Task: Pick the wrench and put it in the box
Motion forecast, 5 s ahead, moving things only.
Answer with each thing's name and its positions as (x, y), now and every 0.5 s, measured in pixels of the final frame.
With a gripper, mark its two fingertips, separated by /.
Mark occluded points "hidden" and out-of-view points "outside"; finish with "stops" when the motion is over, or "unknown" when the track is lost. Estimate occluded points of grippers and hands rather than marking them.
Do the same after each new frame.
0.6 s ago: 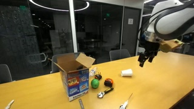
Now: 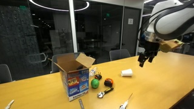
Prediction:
gripper: (149, 62)/(141, 66) (145, 63)/(134, 66) (133, 68)/(121, 68) (125, 73)/(114, 72) (117, 80)/(108, 78) (113, 87)/(105, 84) (111, 90)/(103, 86) (111, 92)/(103, 88) (111, 93)/(104, 89) (109, 92)/(104, 90) (108, 92)/(106, 90)

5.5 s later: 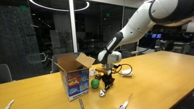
adjustable wrench with black and yellow handle: (105, 90) (107, 78) (110, 62) (103, 49) (90, 46) (79, 51) (74, 58) hidden hidden hidden hidden
gripper: (109, 88)/(106, 87) (110, 77)/(107, 76) (114, 60)/(111, 59) (107, 46)/(104, 45) (93, 42)/(90, 41) (82, 48)/(79, 47) (77, 56)/(74, 55) (80, 55)/(71, 53) (96, 40)/(85, 41) (111, 28)/(100, 30) (126, 31)/(115, 32)

